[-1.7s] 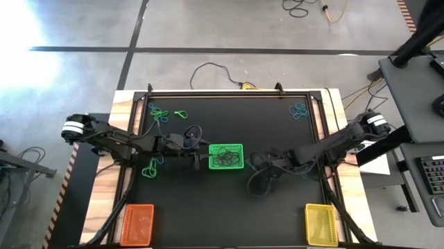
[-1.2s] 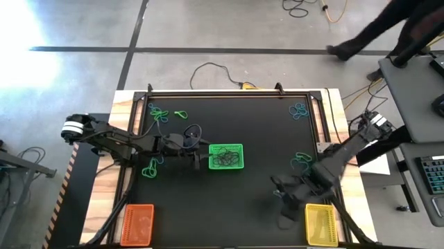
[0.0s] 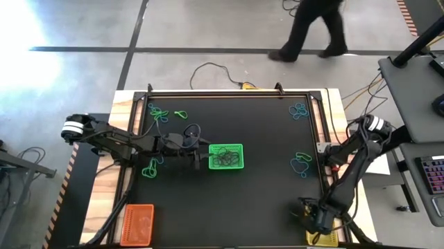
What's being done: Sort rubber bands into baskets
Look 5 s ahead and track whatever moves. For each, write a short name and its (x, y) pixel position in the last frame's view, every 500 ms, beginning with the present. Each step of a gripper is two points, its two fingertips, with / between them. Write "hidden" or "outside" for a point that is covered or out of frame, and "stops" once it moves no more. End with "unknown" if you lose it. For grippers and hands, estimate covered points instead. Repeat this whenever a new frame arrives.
blue rubber band: (299, 111) (299, 111) (299, 111) (299, 111) hidden (299, 111) (299, 111) hidden hidden (284, 143) (272, 142)
right gripper: (313, 219)/(316, 220) (310, 216)/(320, 220) (300, 184)/(308, 193) (289, 127)/(289, 139) (296, 108)/(292, 119) (299, 106)/(295, 115) (298, 109)/(297, 112) (298, 110)/(297, 112) (294, 115)/(292, 118) (286, 135)/(285, 138) (275, 140)/(275, 142)

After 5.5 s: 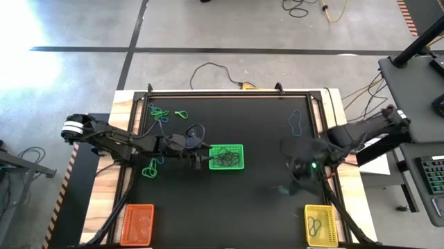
blue rubber band: (284, 190) (300, 221) (320, 221) (317, 221) hidden hidden (315, 224) stops
left gripper: (212, 147)/(214, 158) (212, 142)/(214, 154) (215, 140)/(216, 151) (216, 138)/(218, 149) (217, 141)/(218, 152) (218, 151)/(218, 163) (216, 171)/(216, 183) (219, 180)/(218, 191) stops
right gripper: (291, 185)/(292, 188) (312, 219)/(314, 221) (327, 219)/(330, 220) (323, 221)/(325, 222) (317, 225)/(321, 226) (312, 220)/(321, 223) (297, 183)/(303, 191) (291, 140)/(292, 151) (292, 124)/(290, 135) (295, 123)/(293, 131) (294, 126)/(293, 129)

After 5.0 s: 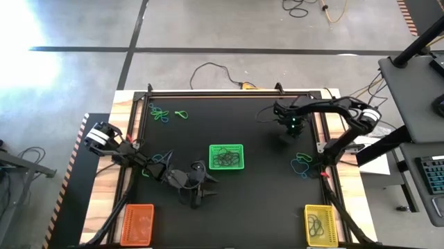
blue rubber band: hidden hidden (275, 176) (286, 192) (303, 219) hidden hidden hidden hidden hidden (316, 209)
right gripper: (294, 126)/(293, 129) (287, 145)/(287, 148) (279, 165)/(280, 167) (288, 188)/(290, 191) (309, 215)/(312, 217) (310, 215)/(313, 217) (311, 214)/(314, 216) (309, 214)/(312, 216) (306, 212)/(313, 216) (301, 197)/(309, 204) (295, 175)/(300, 183)

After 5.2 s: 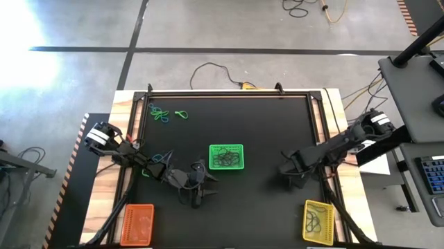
blue rubber band: hidden hidden hidden hidden (305, 211) hidden hidden hidden hidden (314, 220) (314, 220)
left gripper: (219, 181)/(218, 192) (219, 181)/(218, 192) (219, 181)/(218, 192) (219, 181)/(218, 192) (219, 181)/(218, 192) (219, 181)/(218, 192) (219, 181)/(218, 192) (219, 181)/(218, 192) (204, 169)/(202, 180) (184, 152)/(181, 164) (168, 130)/(168, 141)
right gripper: (292, 166)/(296, 175) (292, 166)/(295, 173) (293, 168)/(295, 171) (301, 187)/(303, 189) (309, 205)/(312, 207) (311, 211)/(315, 213) (312, 213)/(316, 216) (312, 216)/(317, 219) (304, 208)/(310, 213) (292, 195)/(299, 204) (269, 183)/(271, 194)

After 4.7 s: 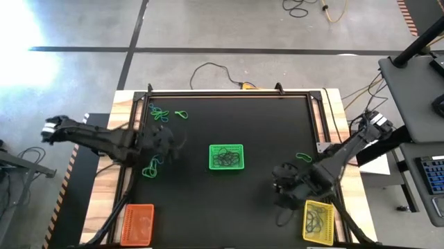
blue rubber band: (158, 113) hidden hidden hidden hidden hidden (191, 169) (212, 193) (239, 213) (243, 209) (243, 205)
left gripper: (171, 137)/(169, 149) (166, 126)/(167, 136) (161, 115)/(165, 122) (163, 120)/(166, 126) (166, 126)/(167, 130) (168, 131)/(169, 133) (188, 167)/(187, 169) (210, 190)/(209, 193) (237, 209)/(235, 212) (237, 205)/(236, 208) (236, 203)/(235, 206)
right gripper: (273, 183)/(276, 195) (265, 182)/(268, 194) (257, 181)/(259, 193) (257, 182)/(259, 194) (256, 183)/(259, 194) (255, 183)/(258, 195) (255, 183)/(257, 195) (253, 185)/(255, 197) (240, 199)/(243, 211) (243, 198)/(247, 210) (245, 199)/(249, 210)

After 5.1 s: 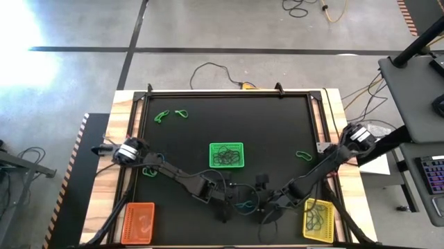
blue rubber band: (243, 205) (239, 205) (233, 200) (254, 212) (286, 232) hidden hidden hidden hidden hidden hidden
left gripper: (236, 203)/(235, 205) (232, 197)/(229, 204) (220, 186)/(217, 197) (213, 178)/(211, 190) (212, 173)/(210, 185) (195, 171)/(191, 181) (177, 165)/(172, 175) (162, 159)/(158, 169) (160, 154)/(157, 164) (159, 156)/(157, 162) (158, 158)/(157, 160)
right gripper: (246, 200)/(250, 210) (245, 204)/(247, 208) (244, 204)/(245, 206) (263, 213)/(265, 216) (297, 226)/(299, 228) (306, 222)/(308, 224) (307, 219)/(312, 221) (305, 216)/(314, 222) (300, 213)/(307, 222) (289, 210)/(296, 220) (287, 210)/(293, 220)

